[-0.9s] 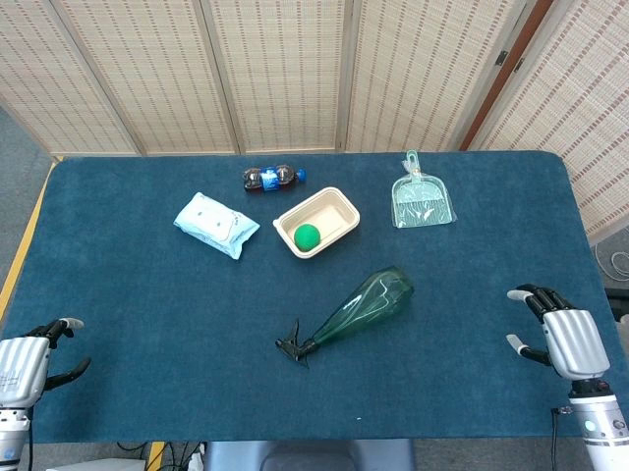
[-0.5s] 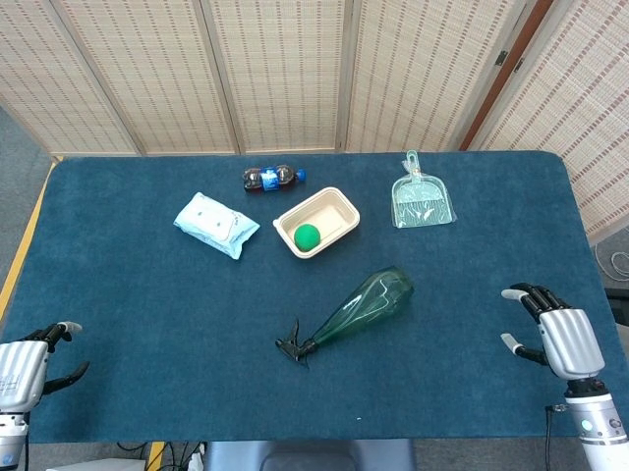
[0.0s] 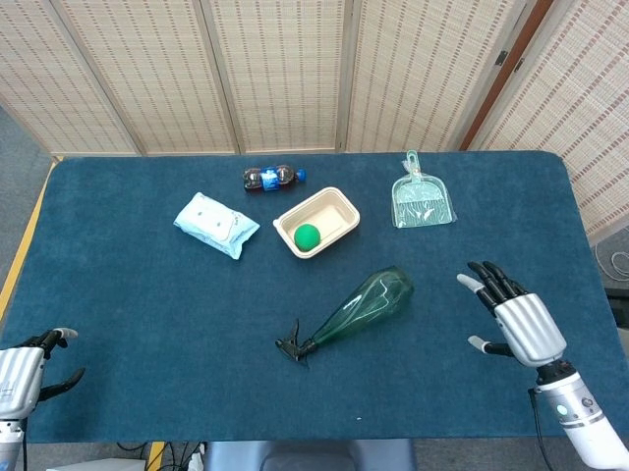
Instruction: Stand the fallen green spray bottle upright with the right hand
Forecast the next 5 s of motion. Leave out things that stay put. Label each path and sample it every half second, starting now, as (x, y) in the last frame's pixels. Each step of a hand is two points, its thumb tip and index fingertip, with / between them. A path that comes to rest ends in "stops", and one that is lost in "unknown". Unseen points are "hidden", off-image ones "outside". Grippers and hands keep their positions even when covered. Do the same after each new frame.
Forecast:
green spray bottle: (356, 311) (356, 311) (356, 311) (356, 311) (356, 311) (356, 311) (356, 311) (358, 312) (363, 304) (371, 289) (379, 285)
left robot hand: (84, 370)/(76, 335) (81, 372)/(74, 337) (77, 374)/(69, 339) (74, 377)/(66, 343) (71, 381)/(63, 346) (68, 383)/(61, 350) (66, 385)/(58, 352) (66, 386)/(57, 352) (68, 385)/(60, 352) (73, 384)/(66, 350) (76, 384)/(68, 350)
right robot hand: (470, 339)/(459, 278) (425, 338)/(388, 286) (401, 339)/(359, 295) (380, 337)/(337, 300) (365, 335)/(323, 305) (353, 334)/(316, 311) (347, 333)/(316, 315) (346, 333)/(317, 315) (351, 330)/(327, 299) (359, 314)/(353, 277) (373, 304)/(382, 266)

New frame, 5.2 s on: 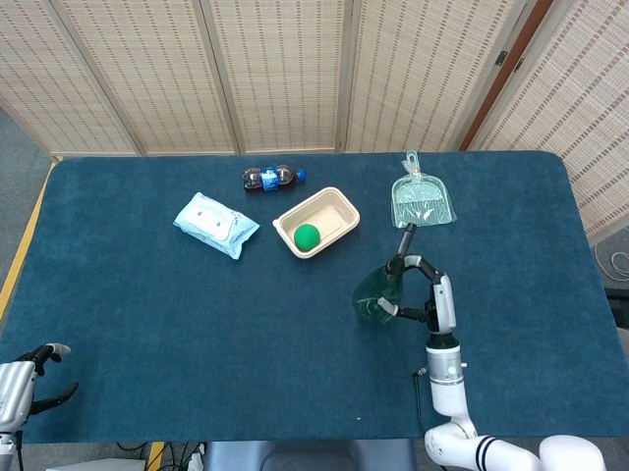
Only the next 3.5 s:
left robot hand: (77, 384)/(69, 350) (77, 385)/(70, 351) (77, 385)/(71, 352) (79, 385)/(73, 351) (81, 385)/(74, 351) (85, 381)/(78, 347) (93, 370)/(87, 335) (98, 362)/(92, 326)
right robot hand: (379, 301)/(395, 265) (376, 304)/(391, 269) (374, 311)/(388, 274) (377, 320)/(393, 275) (388, 327)/(400, 270) (414, 330)/(427, 264) (457, 329)/(461, 264) (484, 332)/(484, 266)

